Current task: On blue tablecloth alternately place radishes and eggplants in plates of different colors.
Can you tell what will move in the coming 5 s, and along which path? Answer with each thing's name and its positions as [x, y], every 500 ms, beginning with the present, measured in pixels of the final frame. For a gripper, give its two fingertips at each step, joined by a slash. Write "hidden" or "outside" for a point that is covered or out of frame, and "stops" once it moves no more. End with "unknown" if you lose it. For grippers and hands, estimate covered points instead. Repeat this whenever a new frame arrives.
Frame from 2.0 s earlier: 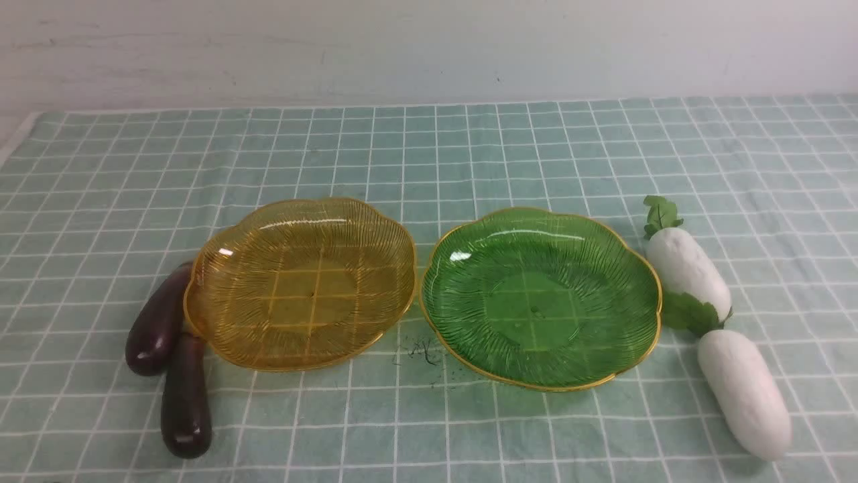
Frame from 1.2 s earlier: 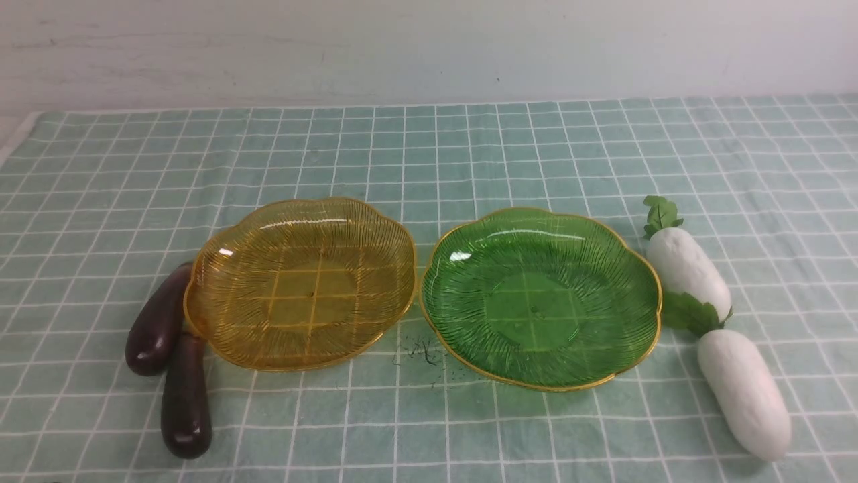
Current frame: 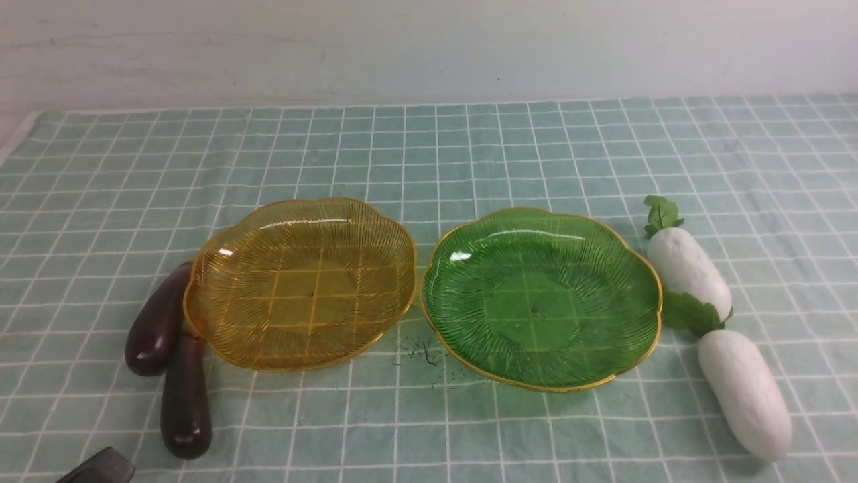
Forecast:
white radish with green leaves: [741, 386] [741, 386] [741, 386] [755, 386] [766, 350] [661, 329] [556, 309] [568, 307] [552, 309] stops
white radish with green leaves: [686, 271] [686, 271] [686, 271] [690, 270] [693, 270] [694, 270] [696, 271] [696, 271] [692, 268] [728, 208] [615, 251]
robot's left gripper: [121, 471]/[121, 471] outside outside outside outside outside outside outside stops
robot's right gripper: outside outside [770, 382]/[818, 378] [730, 408]/[797, 402] [748, 394]/[799, 389] [620, 278]/[665, 275] [591, 289]/[653, 283] [671, 261]/[734, 250] [677, 317]/[726, 306] [716, 263]/[763, 252] [609, 293]/[650, 287]

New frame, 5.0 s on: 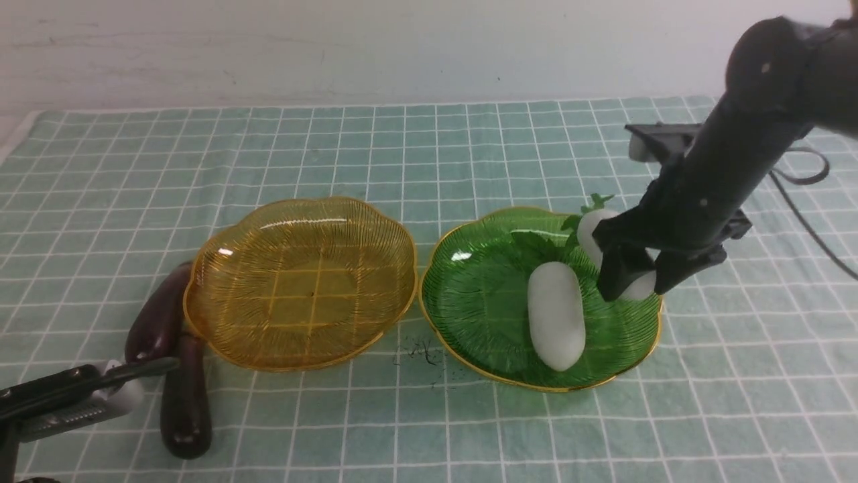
white radish with green leaves: [615, 251] [593, 295] stops
dark purple eggplant: [186, 394] [186, 394] [186, 394] [186, 394] [161, 379] [135, 364] [232, 290] [281, 295] [300, 302] [331, 299] [323, 299]
robot's left gripper: outside outside [67, 456]/[122, 441] [143, 418]/[195, 403] [162, 439]/[210, 425] [105, 467]/[150, 459] [208, 328]/[248, 320] [270, 326]/[319, 317] [175, 268]/[237, 276] [100, 315]/[166, 322] [118, 349]/[180, 356]
robot's right gripper: [609, 293]/[650, 287] [604, 304]/[672, 300] [725, 354]/[797, 342] [857, 459]/outside [857, 465]/outside [856, 462]/outside [846, 433]/outside [843, 422]/outside [839, 411]/outside [825, 450]/[851, 441] [821, 437]/[847, 427]

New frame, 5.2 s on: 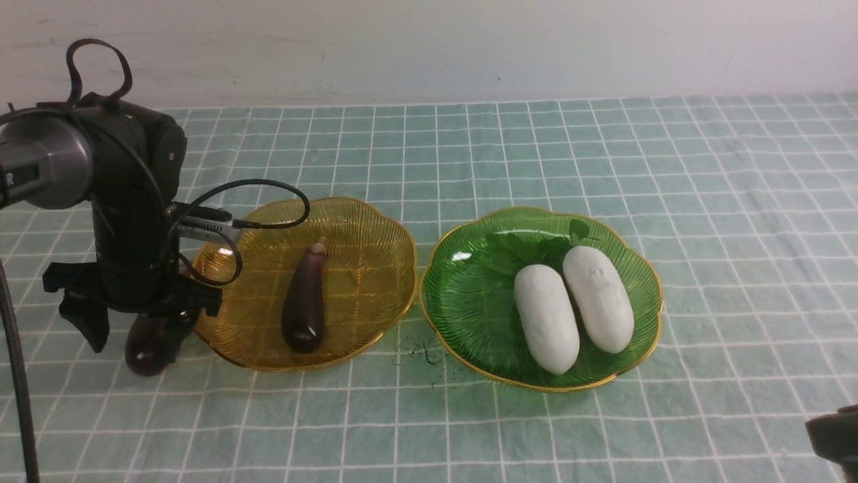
dark purple eggplant: [306, 299] [330, 298] [334, 298] [329, 297] [323, 297] stops
dark purple eggplant: [162, 323] [154, 322] [125, 241] [177, 260] [229, 278] [271, 293] stops
robot's left gripper: [107, 346]/[169, 355] [123, 366]/[162, 373] [84, 293]/[128, 299] [202, 312]/[240, 305] [209, 334]/[269, 322] [215, 331]/[255, 326] [234, 332]/[234, 332] [233, 333]/[233, 333] [174, 258]/[174, 258] outside outside
robot's right gripper: [821, 437]/[847, 427] [821, 437]/[847, 427] [822, 436]/[848, 427] [823, 437]/[847, 428] outside outside outside outside outside stops

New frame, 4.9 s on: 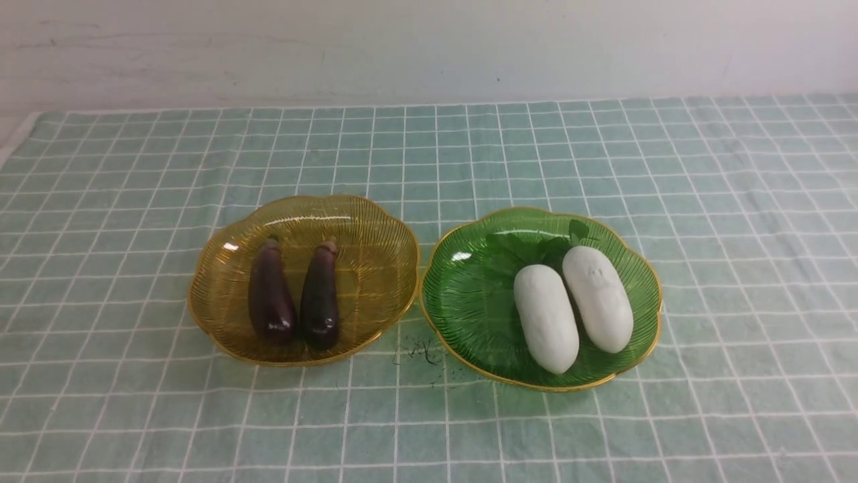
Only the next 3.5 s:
robot's left gripper: outside outside [7, 408]/[8, 408] outside outside stops

